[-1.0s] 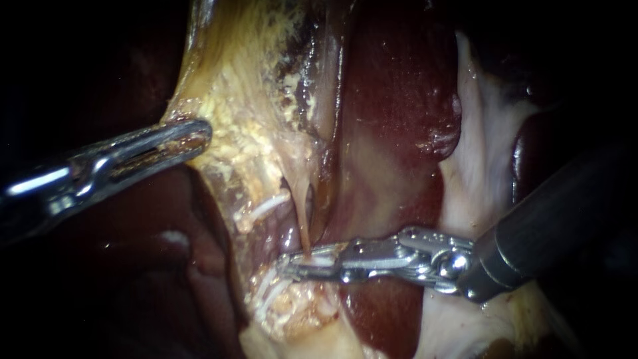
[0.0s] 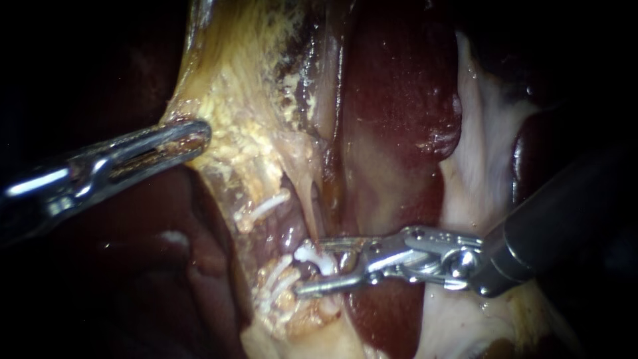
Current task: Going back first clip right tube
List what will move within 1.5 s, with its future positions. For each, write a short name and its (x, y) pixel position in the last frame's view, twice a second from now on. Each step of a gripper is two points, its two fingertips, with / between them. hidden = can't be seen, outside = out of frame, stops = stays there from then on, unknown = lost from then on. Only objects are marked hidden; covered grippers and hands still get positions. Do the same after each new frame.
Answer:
right gripper: (315, 243)/(297, 291) (330, 234)/(320, 288) (345, 225)/(343, 284) (381, 157)/(380, 228)

